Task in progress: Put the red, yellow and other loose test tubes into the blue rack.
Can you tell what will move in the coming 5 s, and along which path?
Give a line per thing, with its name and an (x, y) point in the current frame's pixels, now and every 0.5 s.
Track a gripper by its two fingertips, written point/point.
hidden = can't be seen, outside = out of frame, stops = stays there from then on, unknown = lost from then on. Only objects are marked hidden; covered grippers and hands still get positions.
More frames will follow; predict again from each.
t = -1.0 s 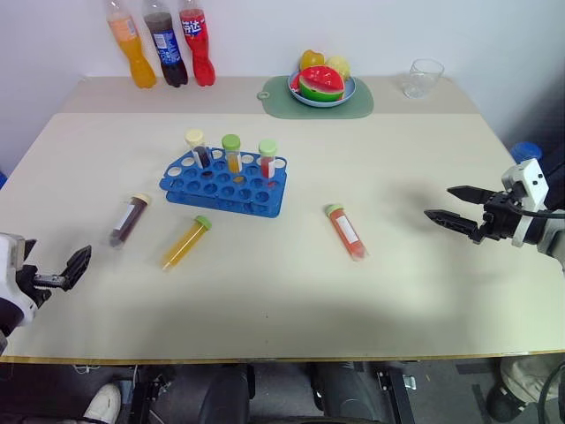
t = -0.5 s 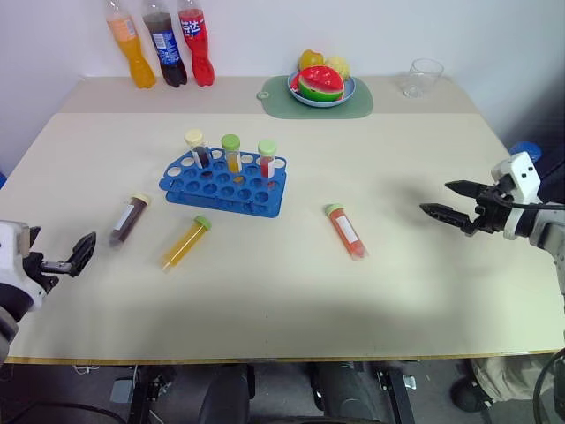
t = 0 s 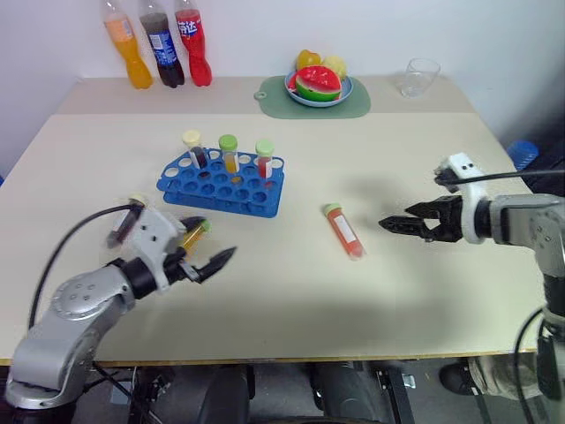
red test tube with green cap: (346, 232) (344, 227) (342, 219) (290, 164) (256, 164) (257, 171) (260, 171) (255, 180) (261, 187) (253, 189) (259, 188)
left gripper: (206, 218)/(237, 247) (231, 239)/(258, 274) (234, 249)/(260, 284) (209, 224)/(243, 248) (184, 209)/(221, 228) (183, 207)/(221, 226) (184, 206)/(222, 226) (184, 209)/(222, 229) (174, 189)/(216, 210) (177, 229)/(199, 238) (177, 233)/(193, 243)
right gripper: (379, 223)/(404, 209) (349, 221)/(371, 211) (332, 214)/(349, 203) (278, 163)/(298, 149) (243, 158)/(264, 149) (244, 165)/(264, 157) (247, 165)/(267, 157) (243, 178)/(262, 169) (246, 170)/(276, 139) (286, 249)/(292, 204) (278, 256)/(285, 209)

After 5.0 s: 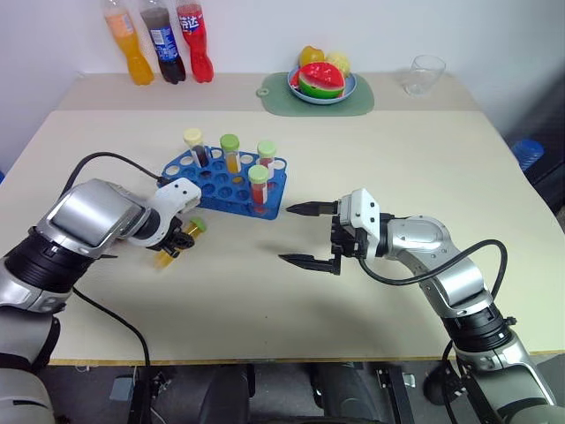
yellow test tube with green cap: (180, 243) (169, 168) (215, 145) (221, 160) (227, 174) (230, 181) (223, 183) (224, 183) (228, 182) stops
dark brown test tube with cream cap: hidden (134, 216) (134, 216) (134, 216) (134, 216) (134, 216) (128, 220) (130, 212) (160, 174) (182, 153) (187, 161)
left gripper: (177, 233)/(193, 243) (161, 157)/(185, 166) (207, 135)/(227, 133) (204, 138)/(231, 138) (201, 142)/(235, 142) (104, 95)/(162, 96) (116, 197)/(145, 204) (127, 201)/(143, 208) (152, 166)/(172, 166) (167, 146)/(189, 143) (148, 145)/(178, 144)
right gripper: (278, 256)/(285, 209) (276, 249)/(288, 207) (271, 246)/(285, 208) (270, 245)/(285, 207) (270, 244)/(284, 206) (270, 243)/(286, 205) (266, 246)/(279, 206) (265, 250)/(278, 209) (265, 249)/(279, 209) (266, 247)/(281, 208) (277, 239)/(293, 201)

